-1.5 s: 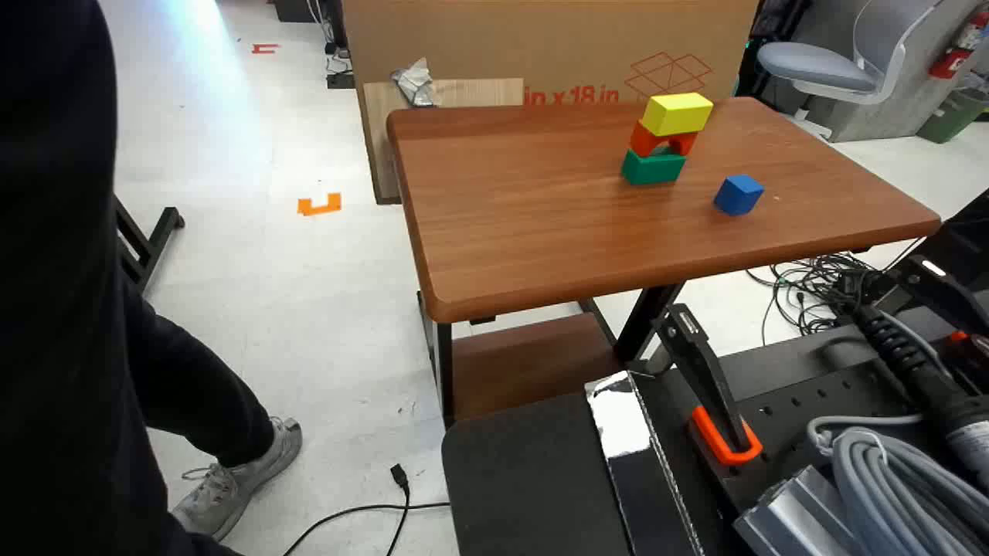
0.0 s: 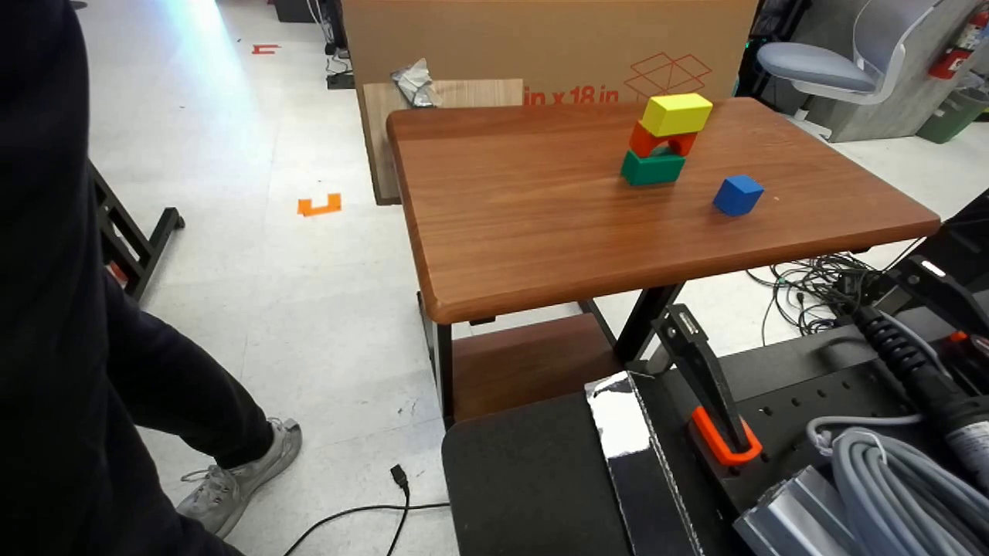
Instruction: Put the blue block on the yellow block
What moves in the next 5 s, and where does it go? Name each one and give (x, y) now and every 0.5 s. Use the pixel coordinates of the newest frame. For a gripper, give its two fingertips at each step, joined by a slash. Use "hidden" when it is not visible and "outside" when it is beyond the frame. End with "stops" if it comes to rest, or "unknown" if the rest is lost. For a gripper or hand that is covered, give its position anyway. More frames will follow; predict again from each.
blue block: (739, 195) (739, 195) (739, 195) (739, 195) (739, 195) (739, 195) (737, 196) (751, 191) (794, 132) (807, 43) (760, 30)
gripper: outside outside/(954, 73) (948, 178)/(845, 179) (872, 200)/(790, 209) (820, 187)/(746, 197) (784, 182)/(713, 193) (754, 193)/(707, 202) (751, 197)/(727, 202) (807, 150)/(778, 153) (821, 43)/(788, 42) (766, 24)/(733, 21)

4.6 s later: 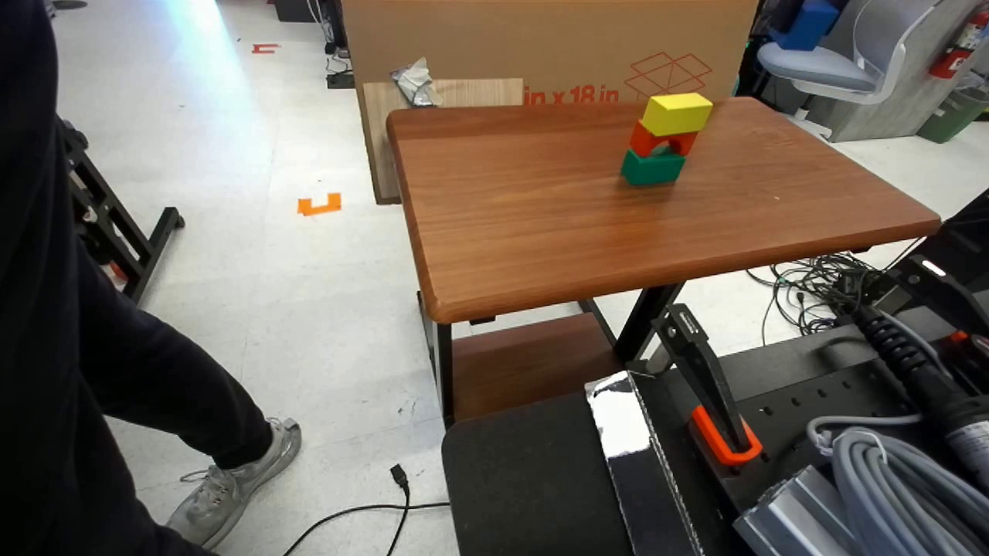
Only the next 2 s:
blue block: (804, 25) (749, 31) (715, 68) (686, 84) (685, 85)
gripper: (813, 30)/(780, 29) (757, 31)/(724, 29) (727, 78)/(697, 78) (699, 89)/(668, 91) (730, 73)/(655, 79)

